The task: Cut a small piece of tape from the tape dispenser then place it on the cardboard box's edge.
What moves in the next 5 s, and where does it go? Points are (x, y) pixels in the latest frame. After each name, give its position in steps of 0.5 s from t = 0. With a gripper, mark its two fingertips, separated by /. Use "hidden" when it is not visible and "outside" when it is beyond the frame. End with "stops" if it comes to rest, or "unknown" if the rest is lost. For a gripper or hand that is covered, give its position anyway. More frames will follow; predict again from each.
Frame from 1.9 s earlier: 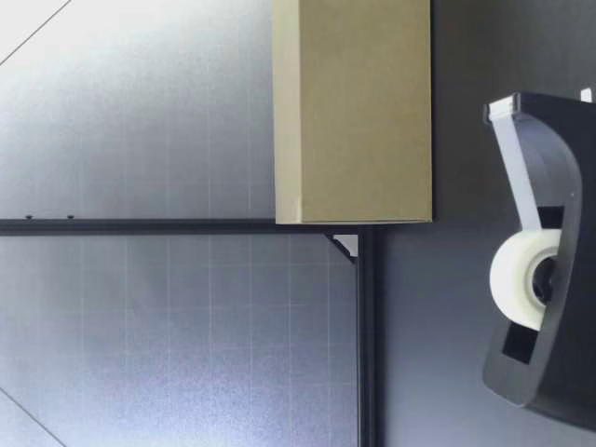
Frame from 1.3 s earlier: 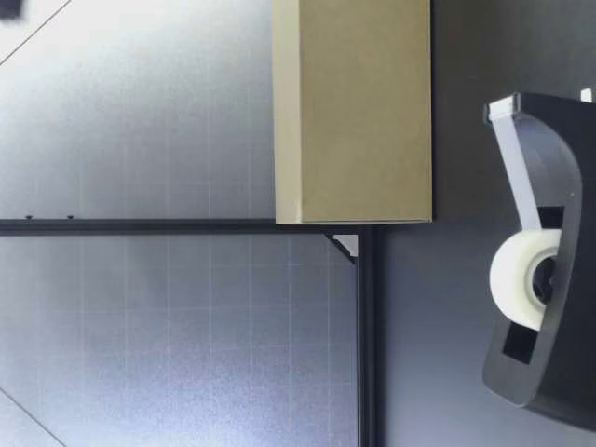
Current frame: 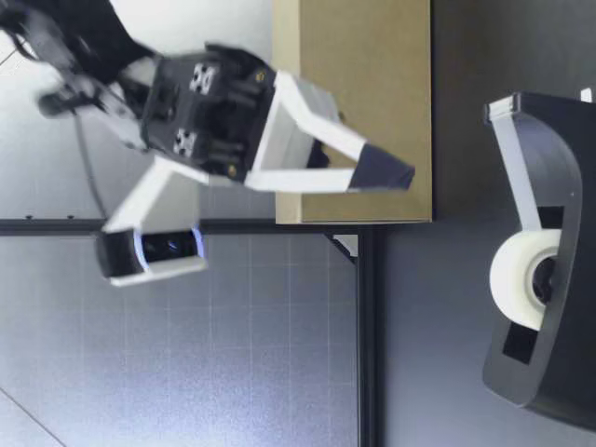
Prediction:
small piece of translucent tape: (515, 165) (515, 165) (515, 165) (515, 165) (508, 157) (486, 138) (468, 67) (493, 54) (565, 44) (406, 86) (247, 128)
robot's left gripper: outside outside outside outside outside outside outside outside outside outside (194, 375)/(188, 393)
robot's right gripper: (370, 182)/(370, 182) (390, 202)/(420, 202) (433, 188)/(465, 185) (452, 183)/(480, 181) (463, 177)/(468, 177) (431, 170)/(433, 170) (418, 100)/(421, 100) (444, 81)/(447, 82) (516, 74)/(518, 74) (372, 91)/(373, 91) (215, 139)/(216, 139)

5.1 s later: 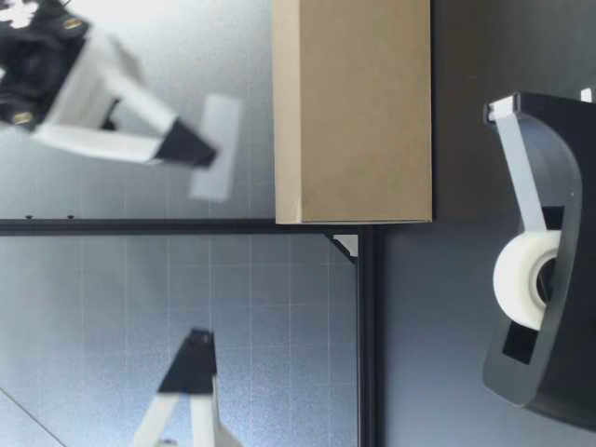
small piece of translucent tape: (216, 147) (195, 205) (195, 224) (197, 226) (199, 224) (205, 223) (236, 214) (259, 213) (283, 213) (295, 210) (297, 210)
robot's left gripper: (198, 356)/(193, 370) (183, 300)/(178, 305) (182, 282)/(176, 284) (181, 279)/(178, 279) (185, 282)/(185, 282) (185, 283)/(184, 283) (230, 269)/(230, 268) (252, 246)/(252, 245) (278, 244)/(277, 244) (287, 242)/(287, 242) (292, 242)/(291, 242)
robot's right gripper: (185, 156)/(186, 156) (158, 214)/(159, 214) (156, 233)/(157, 233) (158, 234)/(159, 234) (165, 230)/(166, 230) (170, 242)/(185, 239) (124, 192)/(131, 186) (169, 177)/(168, 171) (220, 187)/(219, 186) (259, 193)/(259, 192) (275, 201)/(274, 200)

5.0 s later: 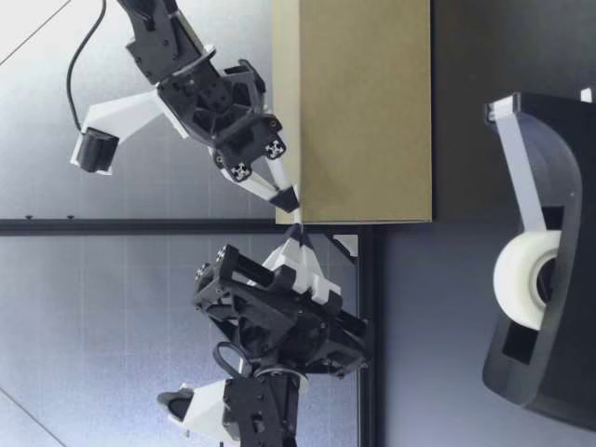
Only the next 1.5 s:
robot's left gripper: (292, 242)/(291, 242) (293, 242)/(292, 242) (313, 254)/(278, 232) (315, 273)/(281, 249)
robot's right gripper: (275, 201)/(274, 200) (278, 213)/(277, 212) (277, 216)/(277, 215) (231, 222)/(231, 220)

